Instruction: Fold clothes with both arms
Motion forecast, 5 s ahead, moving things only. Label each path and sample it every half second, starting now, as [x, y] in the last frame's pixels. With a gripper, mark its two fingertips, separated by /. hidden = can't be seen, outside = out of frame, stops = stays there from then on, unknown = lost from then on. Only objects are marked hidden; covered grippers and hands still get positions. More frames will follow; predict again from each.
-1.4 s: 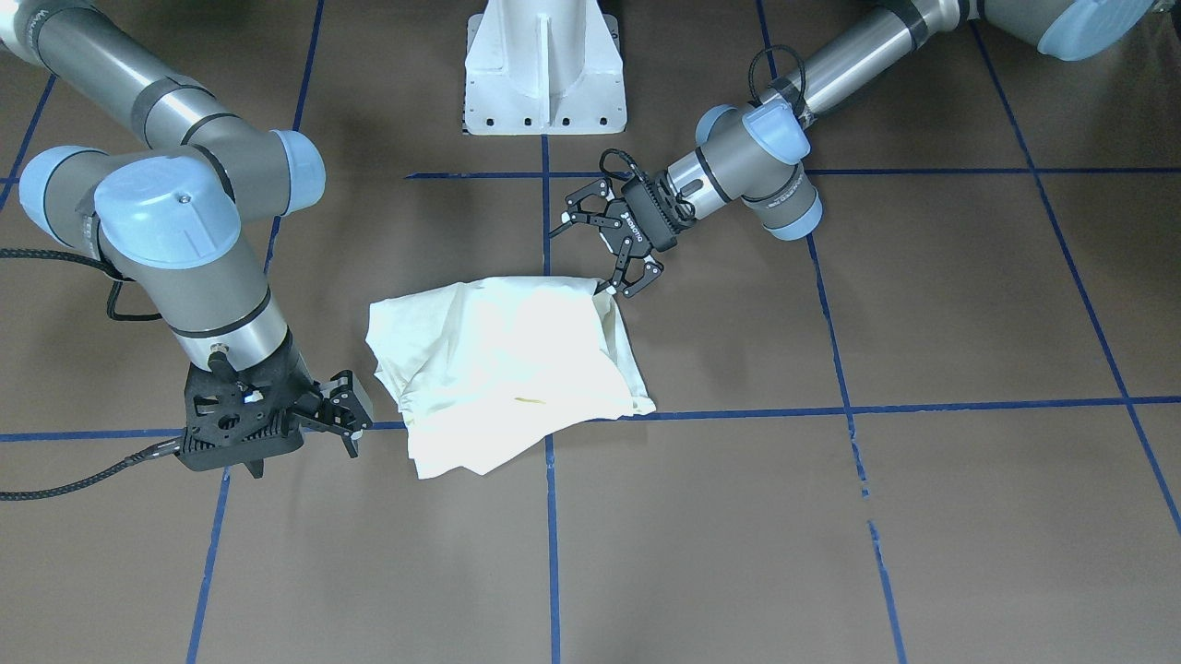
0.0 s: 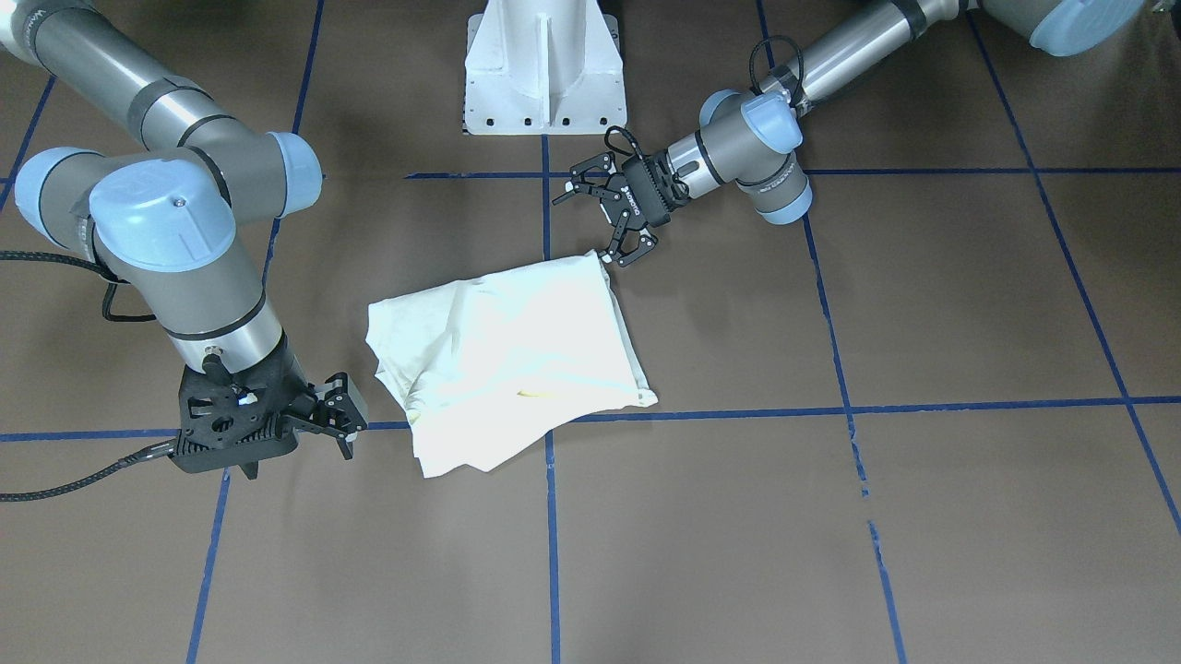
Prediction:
robot's left gripper: [583, 259]/[555, 206] [609, 261]/[582, 205] [600, 256]/[566, 208] [578, 246]/[543, 209] [578, 246]/[543, 211] [563, 222]/[530, 185] [576, 250]/[545, 222] [589, 267]/[558, 246] [591, 271]/[561, 252] [603, 282]/[569, 262] [699, 313]/[645, 295]
robot's right gripper: [346, 454]/[260, 472] [347, 454]/[261, 472] [349, 453]/[262, 471] [349, 453]/[262, 471] [348, 453]/[262, 471] [349, 452]/[262, 471] [349, 453]/[262, 471] [348, 453]/[261, 471] [347, 453]/[260, 471] [330, 455]/[242, 473] [185, 466]/[85, 492]

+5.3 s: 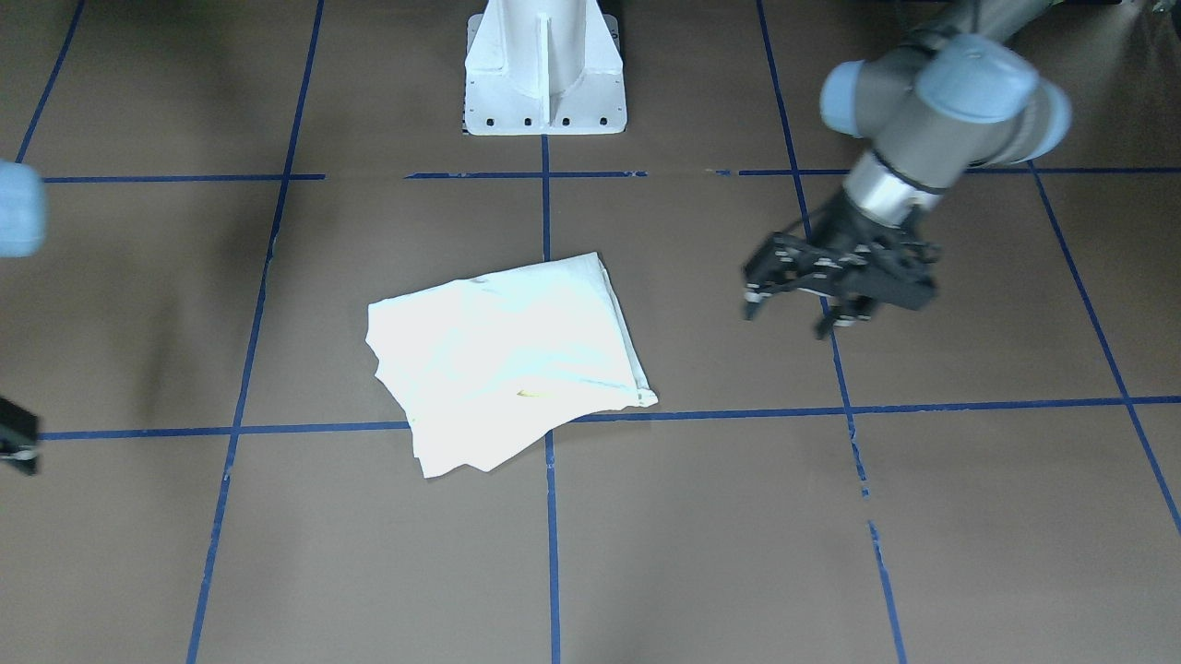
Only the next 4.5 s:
robot's left gripper: [846, 341]/[777, 321] outside/[1115, 328] outside outside outside outside outside outside outside outside
robot's right gripper: [9, 466]/outside outside outside outside outside outside stops

